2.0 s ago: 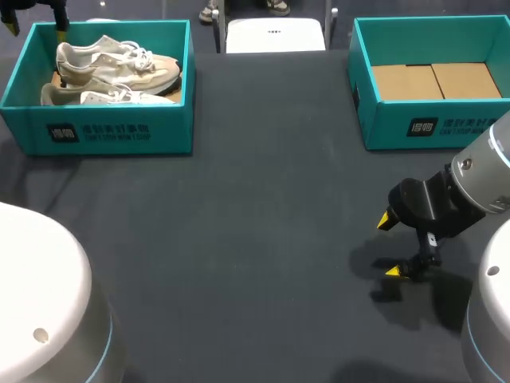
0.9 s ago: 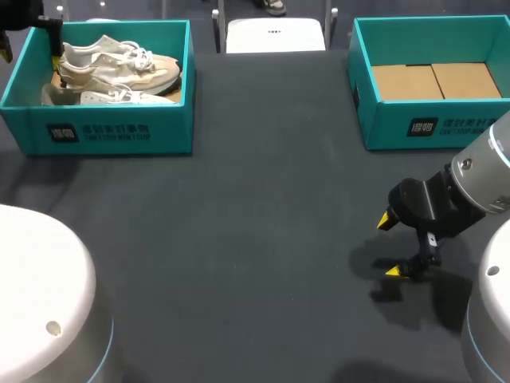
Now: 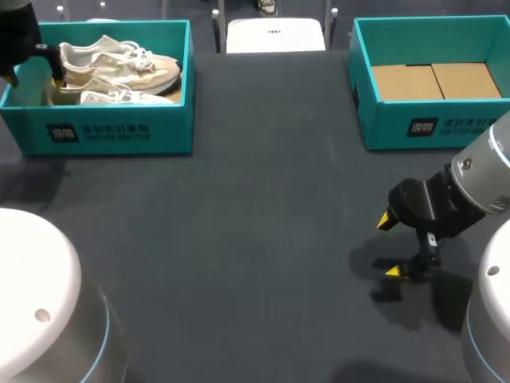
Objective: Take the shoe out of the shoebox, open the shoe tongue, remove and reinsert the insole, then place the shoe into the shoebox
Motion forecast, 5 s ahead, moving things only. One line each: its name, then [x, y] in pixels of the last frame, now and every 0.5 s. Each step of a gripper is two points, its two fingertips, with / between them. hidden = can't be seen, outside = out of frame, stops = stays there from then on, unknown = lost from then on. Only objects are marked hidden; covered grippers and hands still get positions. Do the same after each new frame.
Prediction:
white sneaker with black logo: [109, 106] [109, 106] [109, 106] [110, 105] [111, 102] [112, 99] [108, 92] [104, 85] [98, 70] [95, 53] [94, 34]
robot's left gripper: [56, 88]/[17, 85] [62, 98]/[25, 96] [61, 104]/[29, 103] [63, 108]/[33, 108] [64, 113]/[39, 112] [53, 114]/[46, 114] [49, 111]/[42, 110] [42, 100]/[35, 100] [30, 81]/[24, 81] [24, 57]/[17, 56] [23, 36]/[16, 35]

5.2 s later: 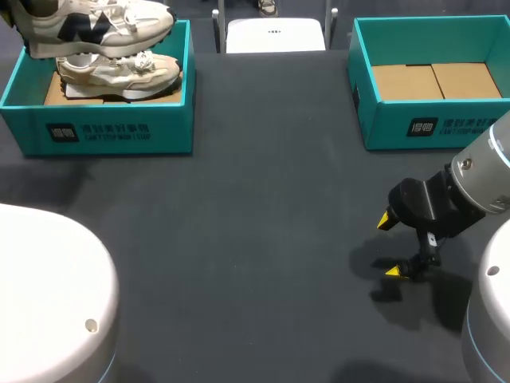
white sneaker with black logo: [94, 26] [96, 21] [123, 55] [151, 100] [155, 115] [181, 158] [200, 191] [226, 219] [251, 237] [269, 248] [277, 252]
robot's left gripper: [19, 25]/[12, 24] [17, 18]/[9, 16] [32, 38]/[23, 36] [68, 103]/[60, 101] [70, 110]/[62, 108] [94, 155]/[86, 154] [118, 191]/[110, 189] [134, 204]/[126, 202] [170, 226]/[162, 224] [190, 233]/[182, 232] [200, 239]/[192, 238]

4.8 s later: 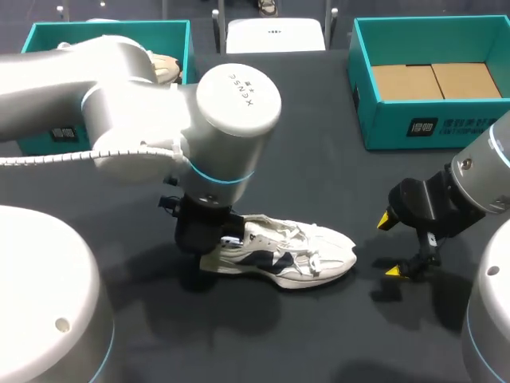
white sneaker with black logo: [274, 251] [282, 254] [288, 249] stops
robot's left gripper: [196, 238]/[188, 236] [205, 242]/[197, 240] [211, 237]/[204, 236] [215, 240]/[206, 238] [239, 238]/[197, 230] [230, 223]/[181, 227] [193, 218]/[145, 229] [180, 216]/[135, 240] [160, 200]/[127, 238] [163, 211]/[138, 252] [166, 209]/[144, 249]

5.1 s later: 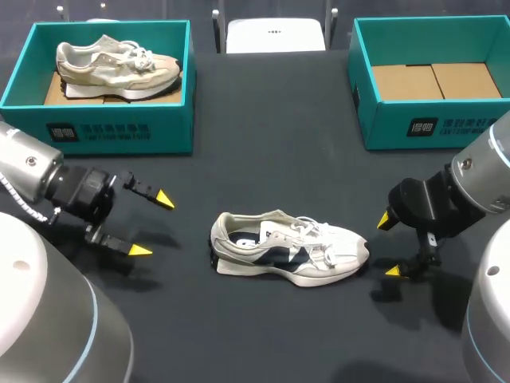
robot's left gripper: [170, 211]/[150, 251] [172, 218]/[160, 257] [172, 222]/[165, 260] [178, 220]/[170, 256] [182, 219]/[178, 255] [179, 223]/[174, 258] [183, 224]/[177, 259] [197, 225]/[191, 260] [211, 225]/[204, 260] [221, 227]/[214, 262] [228, 227]/[223, 262]

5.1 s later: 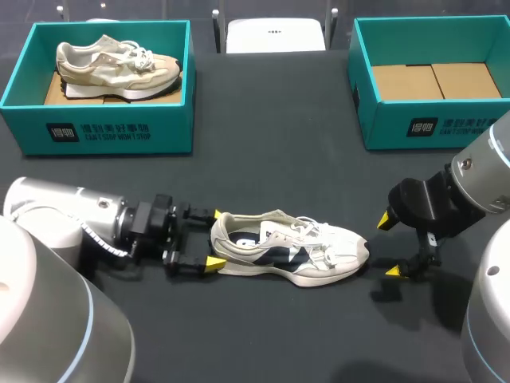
robot's left gripper: [230, 227]/[224, 262] [238, 227]/[233, 262] [246, 228]/[240, 263] [250, 231]/[242, 264] stops
robot's right gripper: [389, 275]/[382, 233] [389, 275]/[382, 233] [389, 275]/[382, 233] [389, 275]/[382, 233] [389, 275]/[382, 233] [389, 275]/[382, 233] [384, 275]/[378, 234] [335, 259]/[349, 222] [322, 240]/[352, 208] [289, 231]/[332, 208] [269, 225]/[321, 218]

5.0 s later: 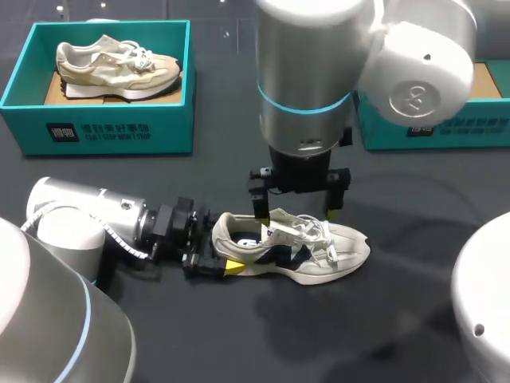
robot's right gripper: [269, 225]/[321, 218] [250, 216]/[301, 214] [240, 223]/[289, 219] [237, 227]/[283, 218] [250, 236]/[293, 221] [255, 237]/[295, 221] [260, 238]/[301, 224] [272, 240]/[309, 229] [282, 230]/[311, 221] [287, 232]/[305, 228] [306, 228]/[307, 227]

